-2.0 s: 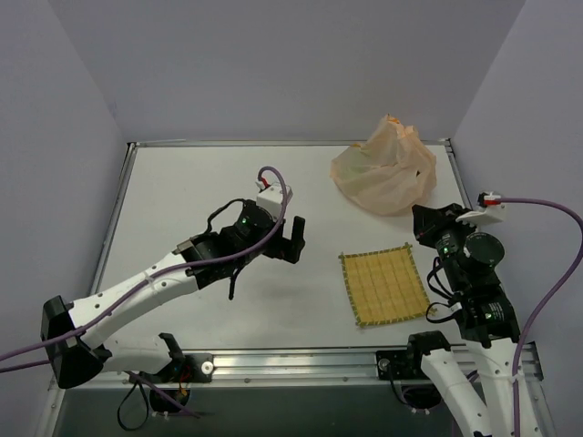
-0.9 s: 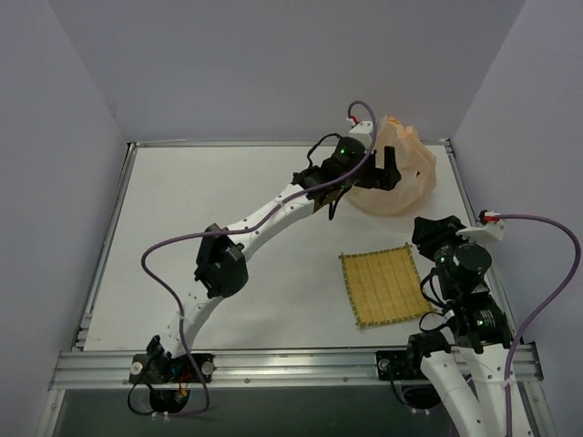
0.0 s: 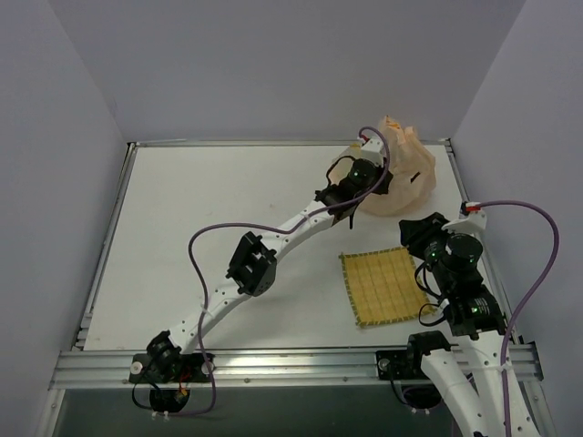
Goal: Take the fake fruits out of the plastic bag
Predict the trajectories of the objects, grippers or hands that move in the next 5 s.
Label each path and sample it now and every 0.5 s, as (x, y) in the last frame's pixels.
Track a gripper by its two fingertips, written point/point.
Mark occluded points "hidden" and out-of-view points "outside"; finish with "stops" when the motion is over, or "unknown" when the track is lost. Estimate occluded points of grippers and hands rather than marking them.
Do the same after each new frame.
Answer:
translucent orange plastic bag: (385, 170) (387, 172) (386, 172) (386, 169) (385, 178) stops
left gripper: (390, 173)/(383, 169) (360, 178)/(356, 177) (362, 170)/(358, 168) (366, 154)/(352, 159) (381, 141)/(367, 147) (360, 179)/(356, 176) (337, 193)/(334, 190) (341, 210)/(336, 205) (346, 207)/(339, 197) (345, 204)/(337, 191) (341, 197)/(333, 190)
right gripper: (400, 221)/(411, 221) (404, 201)/(415, 177) (408, 183)/(423, 162) (411, 171)/(415, 166) (400, 189)/(403, 183) (413, 188)/(416, 183) (419, 183)/(422, 178) (413, 184)/(417, 179) (404, 188)/(408, 182) (392, 172)/(399, 171) (381, 159)/(390, 163)

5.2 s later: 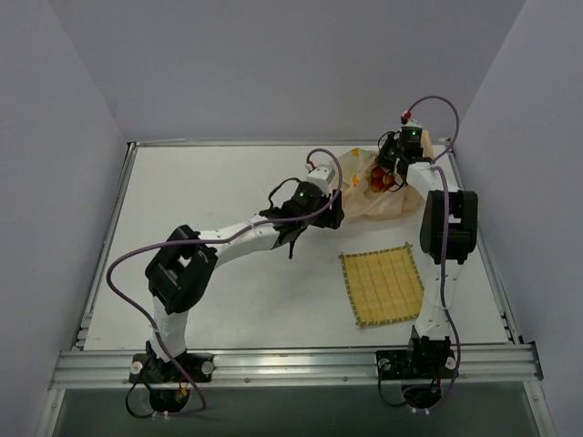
left gripper: (341, 193)/(332, 191) (374, 176)/(365, 173) (391, 179)/(379, 175) (374, 169)/(365, 165) (356, 183)/(351, 180) (350, 193)/(346, 190) (347, 197)/(344, 193) (344, 201)/(341, 197) (344, 201)/(341, 198) (346, 200)/(343, 196) (346, 196)/(343, 192)
right gripper: (378, 162)/(384, 166) (386, 160)/(391, 165) (401, 162)/(405, 164) (401, 175)/(405, 170) (399, 189)/(403, 184) (395, 200)/(399, 194) (389, 209)/(393, 203) (385, 221)/(389, 215) (368, 192)/(377, 175) (362, 176)/(381, 171) (359, 167)/(377, 166)

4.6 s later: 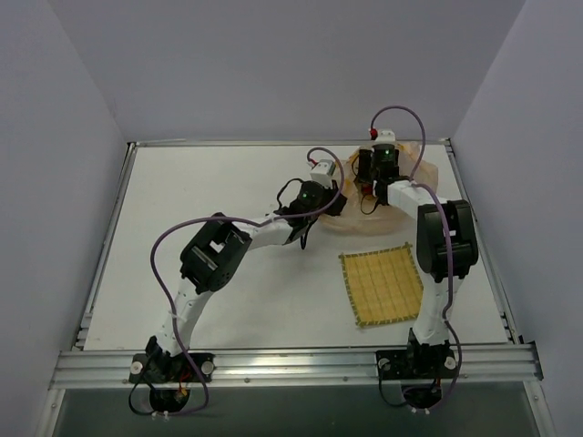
translucent orange plastic bag: (381, 189) (375, 182) (376, 179) (379, 175) (380, 174) (383, 173) stops
red lychee bunch with leaves: (378, 180) (374, 178) (378, 176) (374, 166) (381, 139) (377, 216) (374, 256) (374, 256) (374, 256) (375, 260) (374, 272)
left gripper: (346, 199)/(343, 196) (346, 195)/(343, 191) (345, 191)/(343, 188) (349, 186)/(346, 182) (352, 183)/(350, 179) (355, 185)/(352, 181) (356, 186)/(353, 182) (356, 186)/(353, 183) (354, 187)/(352, 184) stops
right gripper: (362, 174)/(383, 173) (359, 166)/(375, 164) (365, 162)/(374, 160) (379, 152)/(383, 149) (387, 131)/(391, 125) (398, 202)/(403, 199) (389, 244)/(402, 231) (356, 246)/(389, 232) (346, 243)/(378, 237) (354, 245)/(369, 240) (363, 254)/(370, 250)

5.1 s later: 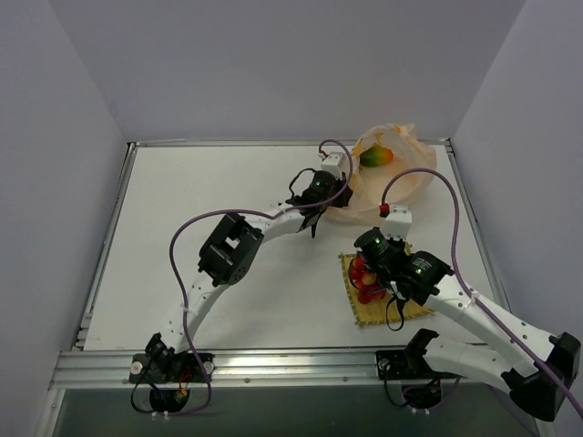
translucent orange plastic bag: (384, 176) (385, 177) (385, 179) (385, 181) (381, 185) (374, 187) (375, 180) (364, 181) (364, 183) (359, 187) (356, 185)
red lychee bunch with leaves: (373, 276) (374, 288) (375, 281) stops
left gripper: (353, 191)/(350, 188) (352, 192)/(349, 188) (353, 195)/(350, 191) (353, 197)/(350, 193) (347, 199)/(344, 195) (346, 199)/(343, 196) (344, 186)/(341, 183) (331, 190)/(328, 187) (342, 181)/(340, 177) (327, 196)/(324, 192) (320, 198)/(318, 194)
right gripper: (365, 257)/(372, 253) (355, 270)/(363, 268) (356, 262)/(366, 259) (375, 232)/(393, 200) (368, 195)/(380, 176) (350, 185)/(362, 162) (347, 175)/(362, 151) (343, 173)/(358, 148) (347, 181)/(359, 155) (339, 186)/(357, 172) (331, 187)/(351, 178)

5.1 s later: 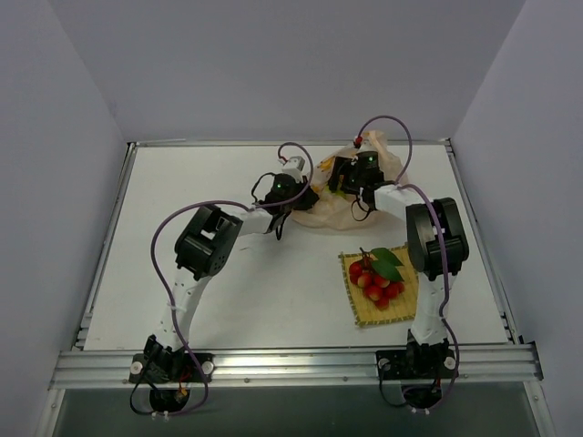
translucent orange plastic bag: (355, 185) (356, 188) (359, 188) (368, 178) (372, 175) (376, 176) (378, 176) (377, 178) (372, 185) (363, 190) (356, 185)
yellow-green pear: (339, 185) (342, 185) (346, 185) (346, 187) (378, 225) (399, 251) (401, 257) (401, 258) stops
left gripper: (320, 198)/(317, 194) (325, 198)/(322, 195) (327, 202)/(325, 198) (335, 186)/(332, 182) (340, 179)/(338, 175) (347, 181)/(344, 177) (349, 181)/(346, 178) (349, 184)/(346, 181) (342, 193)/(340, 190) (330, 196)/(327, 192) (328, 193)/(325, 189)
right gripper: (330, 188)/(351, 178) (330, 193)/(352, 180) (338, 184)/(357, 187) (337, 180)/(357, 190) (368, 217)/(389, 232) (390, 240)/(410, 259) (390, 246)/(411, 267) (390, 244)/(412, 270) (380, 205)/(402, 211) (345, 190)/(356, 171) (330, 178)/(353, 182)

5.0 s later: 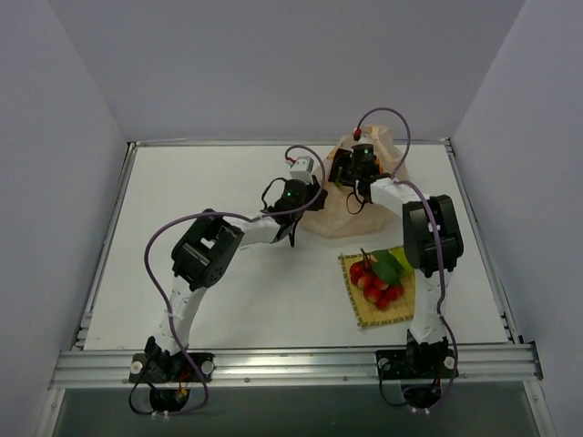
translucent orange plastic bag: (356, 186) (353, 181) (356, 178) (359, 178) (361, 175) (363, 173) (364, 172) (363, 169) (365, 169) (369, 169) (363, 179)
red lychee bunch with leaves: (376, 279) (376, 279) (376, 279) (376, 279) (376, 279) (376, 279) (374, 278) (362, 278) stops
round bumpy green fruit: (343, 177) (342, 172) (345, 174) (350, 173) (395, 246) (406, 266) (406, 280) (401, 294) (401, 297) stops
left gripper: (328, 193)/(325, 189) (327, 190)/(324, 187) (328, 184)/(325, 181) (330, 182)/(327, 179) (331, 180)/(329, 176) (333, 177)/(330, 173) (333, 174)/(330, 171) (332, 172)/(329, 169) (334, 172)/(331, 169) (339, 173)/(336, 170) (334, 185)/(332, 181)
right gripper: (331, 178)/(353, 182) (328, 176)/(352, 179) (332, 180)/(356, 181) (334, 174)/(357, 185) (377, 241)/(402, 259) (396, 260)/(416, 277) (395, 272)/(421, 295) (389, 278)/(415, 302) (392, 259)/(421, 288) (386, 218)/(409, 232) (348, 190)/(364, 187)

